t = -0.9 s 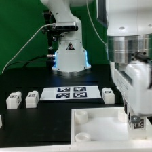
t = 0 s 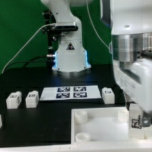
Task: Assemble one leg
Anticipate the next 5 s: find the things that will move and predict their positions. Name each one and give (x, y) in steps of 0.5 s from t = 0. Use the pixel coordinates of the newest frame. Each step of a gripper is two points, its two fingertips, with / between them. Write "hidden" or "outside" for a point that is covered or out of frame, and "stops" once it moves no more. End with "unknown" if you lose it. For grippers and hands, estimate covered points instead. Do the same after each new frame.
gripper: (131, 110)/(146, 121) (124, 111)/outside (126, 118)/outside (133, 118)/(147, 121) (135, 117)/(140, 123) (140, 117)/(139, 123) (137, 113)/(142, 126) (126, 110)/(150, 119) (125, 118)/outside (130, 118)/(146, 121) (128, 116)/(137, 122)

